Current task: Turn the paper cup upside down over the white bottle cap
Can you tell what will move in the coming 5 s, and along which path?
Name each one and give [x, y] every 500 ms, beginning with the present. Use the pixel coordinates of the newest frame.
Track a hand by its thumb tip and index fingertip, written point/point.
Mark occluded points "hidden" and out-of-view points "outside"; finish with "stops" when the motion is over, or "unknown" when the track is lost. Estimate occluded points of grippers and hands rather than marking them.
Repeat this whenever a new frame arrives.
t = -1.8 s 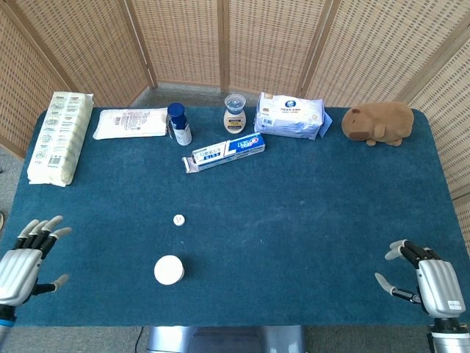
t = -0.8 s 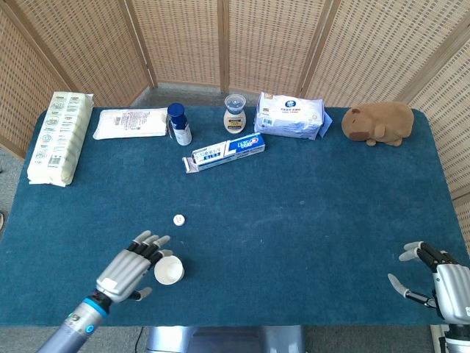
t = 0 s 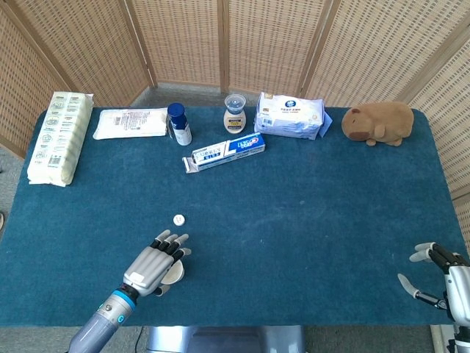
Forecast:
white paper cup: [170, 270] [170, 270] [170, 261] [172, 251] [174, 245] [174, 244] [169, 244] stops
left robot hand: [169, 287]/[190, 252] [168, 285]/[185, 260] [168, 275]/[181, 253] [170, 263]/[178, 240] [173, 252]/[178, 230] [174, 243]/[173, 215] [169, 245]/[172, 212] [170, 256]/[181, 230] [175, 261]/[187, 236] [178, 260]/[189, 235] [178, 259]/[191, 233]
right robot hand: [398, 274]/[410, 260] [399, 274]/[411, 260] [398, 274]/[409, 259] [396, 273]/[408, 257] [395, 271]/[407, 258] [394, 271]/[406, 258] [395, 271]/[407, 258] [399, 272]/[411, 258] [402, 272]/[414, 259] [408, 272]/[421, 258] [411, 272]/[424, 258]

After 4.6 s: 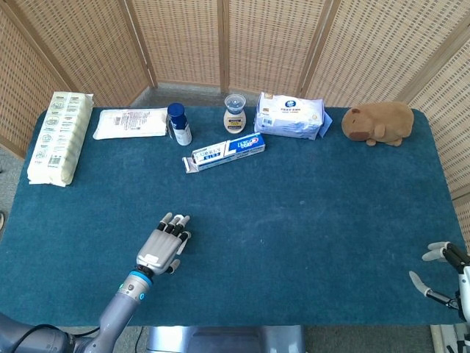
white paper cup: [170, 242] [170, 242] [169, 242] [168, 242] [169, 240] [168, 229] [168, 220] [171, 217] [175, 217] stops
left robot hand: [179, 260]/[190, 235] [177, 258]/[191, 233] [174, 256]/[190, 232] [173, 255]/[190, 235] [174, 254]/[190, 236] [173, 242]/[185, 221] [171, 231]/[177, 205] [173, 225]/[176, 199] [177, 224]/[179, 198] [179, 225]/[181, 201] [177, 227]/[180, 195]

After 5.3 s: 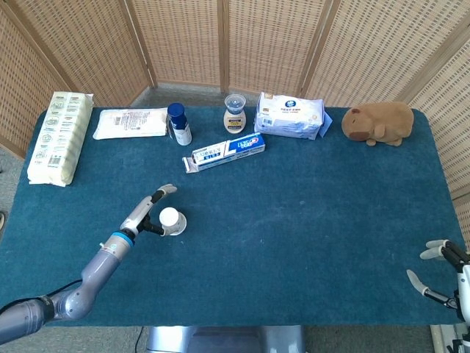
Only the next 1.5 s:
left robot hand: [175, 229]/[177, 189] [152, 234]/[154, 188] [109, 254]/[113, 202] [84, 273]/[87, 218]
right robot hand: [407, 270]/[420, 257] [402, 269]/[414, 255] [387, 269]/[399, 254] [377, 270]/[389, 255]

